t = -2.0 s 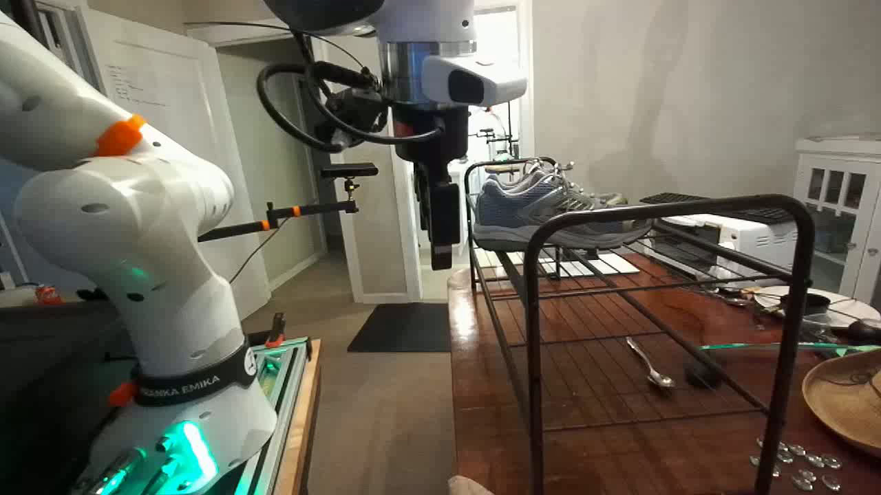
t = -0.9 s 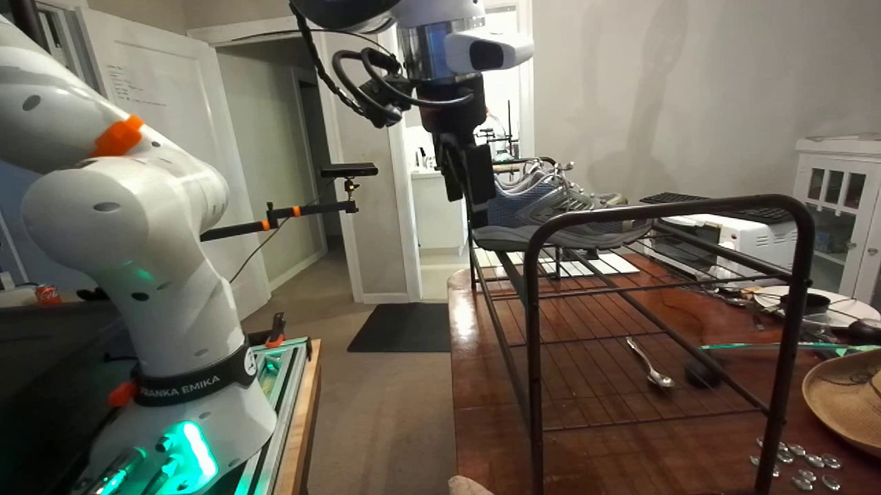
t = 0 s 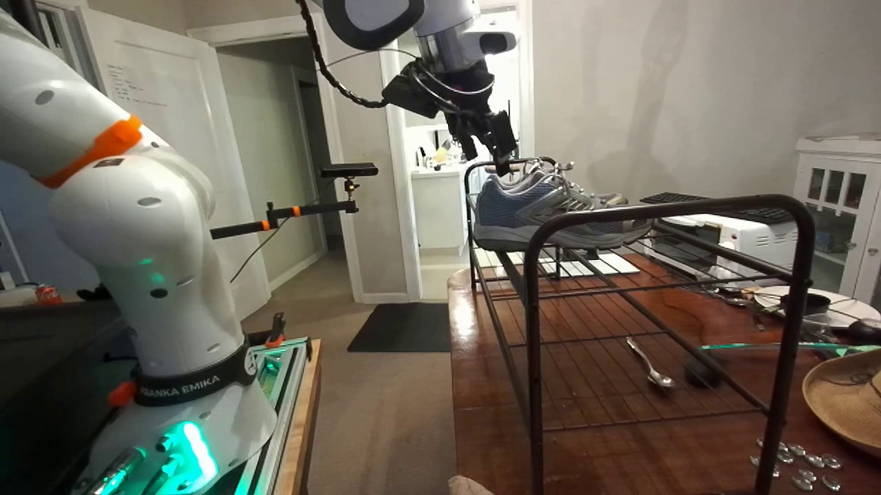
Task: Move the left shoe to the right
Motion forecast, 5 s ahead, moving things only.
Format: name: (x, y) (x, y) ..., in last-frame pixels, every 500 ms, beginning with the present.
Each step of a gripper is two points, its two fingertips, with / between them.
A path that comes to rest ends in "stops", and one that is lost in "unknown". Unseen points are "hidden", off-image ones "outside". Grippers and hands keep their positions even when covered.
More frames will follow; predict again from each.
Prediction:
blue and gray running shoe: (553, 203) (553, 203) (553, 203) (553, 203) (553, 203) (553, 203) (553, 203) (556, 200) (562, 189) (578, 165) (598, 132)
gripper: (503, 175)/(473, 161) (506, 176)/(476, 163) (513, 169)/(482, 161) (523, 173)/(494, 167) (524, 170)/(498, 165) (518, 180)/(493, 174) (512, 190)/(495, 186) (512, 190)/(509, 190) (522, 178)/(519, 178) (535, 156)/(532, 156) (551, 124)/(547, 125)

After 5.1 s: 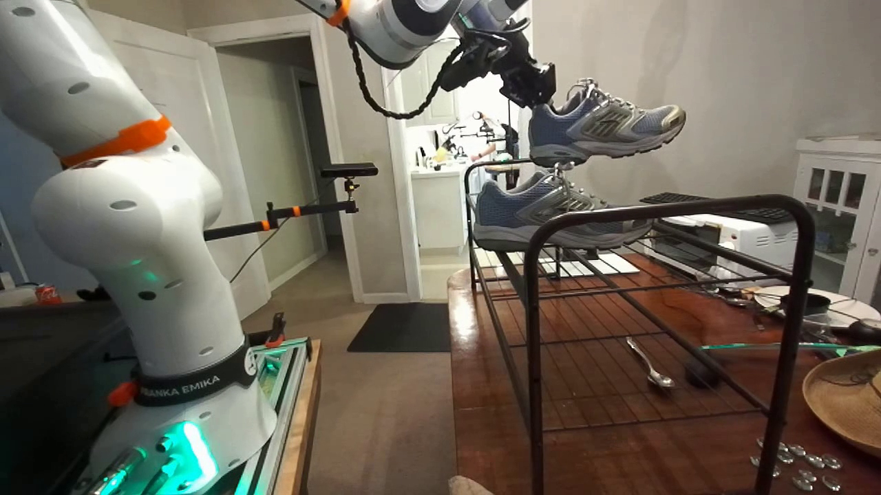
blue and gray running shoe: (600, 128) (617, 103) (614, 107) (609, 113) (601, 122) (585, 140) (573, 168) (568, 194) (573, 217) (579, 229) (582, 232)
gripper: (553, 120)/(550, 121) (564, 95)/(561, 96) (559, 81)/(555, 83) (548, 96)/(544, 97) (542, 105)/(538, 106) (525, 120)/(521, 120) (517, 145)/(513, 146) (514, 168)/(510, 169) (521, 182)/(516, 182) (546, 174)/(521, 175) (565, 117)/(527, 126)

